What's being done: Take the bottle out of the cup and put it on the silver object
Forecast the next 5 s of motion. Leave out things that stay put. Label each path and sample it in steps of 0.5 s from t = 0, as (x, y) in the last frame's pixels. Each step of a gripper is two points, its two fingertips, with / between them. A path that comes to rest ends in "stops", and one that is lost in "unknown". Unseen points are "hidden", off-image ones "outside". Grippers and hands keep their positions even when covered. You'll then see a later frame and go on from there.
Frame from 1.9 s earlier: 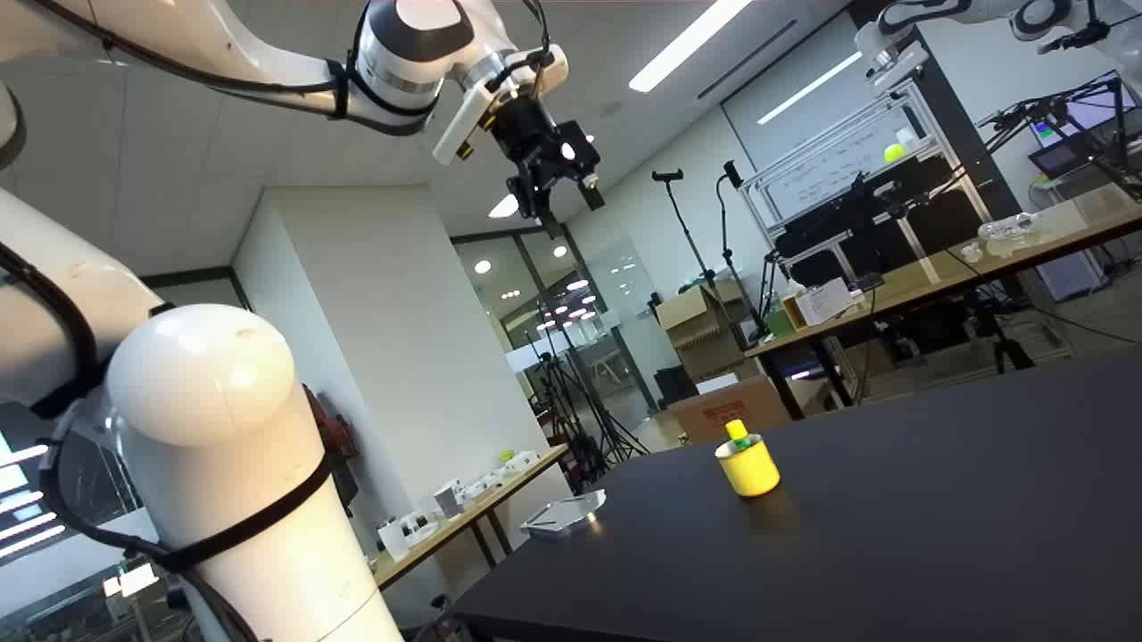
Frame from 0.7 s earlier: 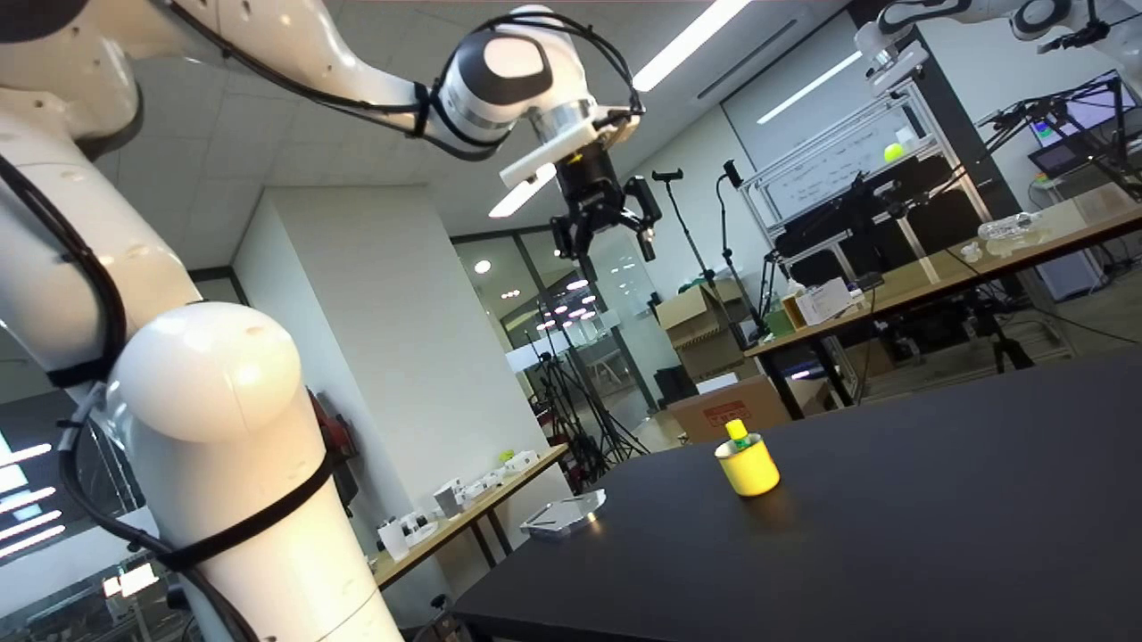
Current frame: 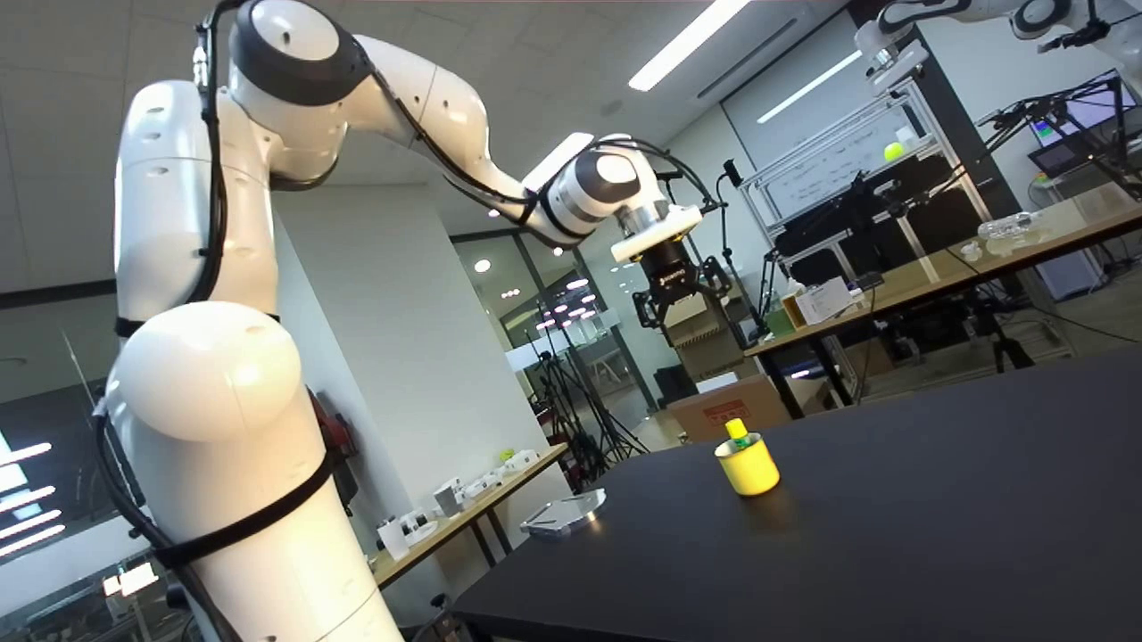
green bottle with yellow cap: (746, 453) (746, 453) (746, 453) (746, 453) (746, 453) (746, 453) (746, 453) (746, 453) (746, 451) (741, 431) (710, 392)
gripper: (727, 322)/(676, 345) (732, 321)/(684, 344) (732, 321)/(685, 344) (736, 330)/(694, 352) (733, 359)/(693, 378) (748, 389)/(708, 407) (751, 415)/(711, 431) (753, 425)/(715, 438) (746, 431)/(730, 437) (742, 414)/(727, 419) (710, 375)/(697, 381)

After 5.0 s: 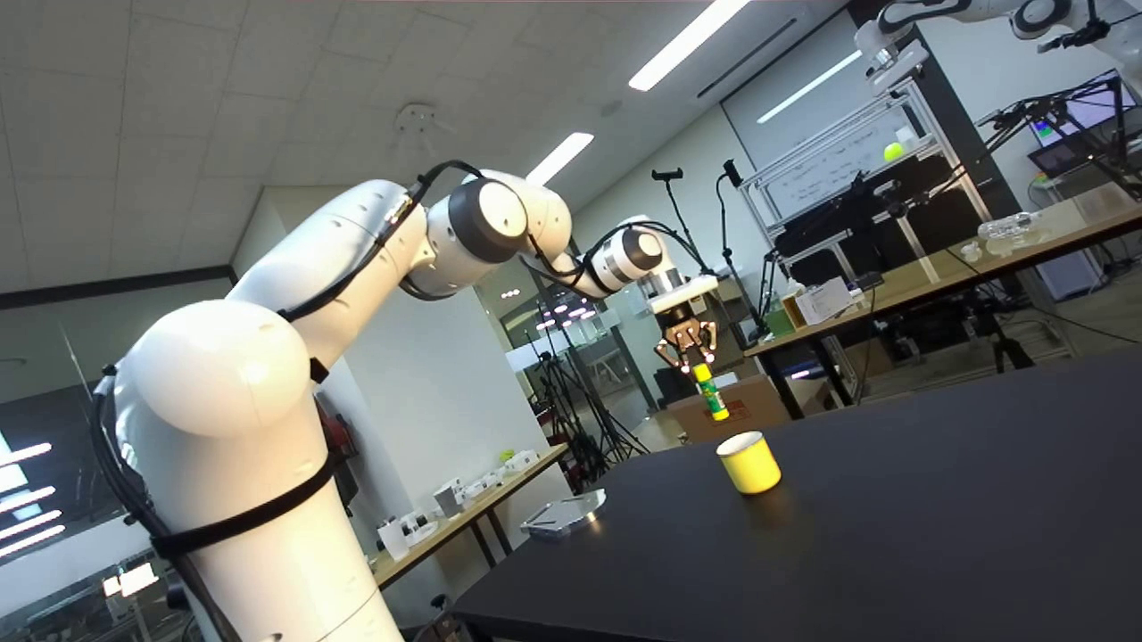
green bottle with yellow cap: (710, 392) (663, 402) (662, 404) (645, 416) (604, 440) (577, 461) (569, 471) (573, 472) (577, 471) stops
gripper: (710, 375)/(697, 381) (661, 385)/(650, 393) (658, 387)/(647, 395) (647, 398)/(637, 405) (601, 426)/(592, 432) (568, 444)/(561, 450) (564, 458)/(559, 463) (564, 456)/(559, 462) (568, 457)/(564, 463) stops

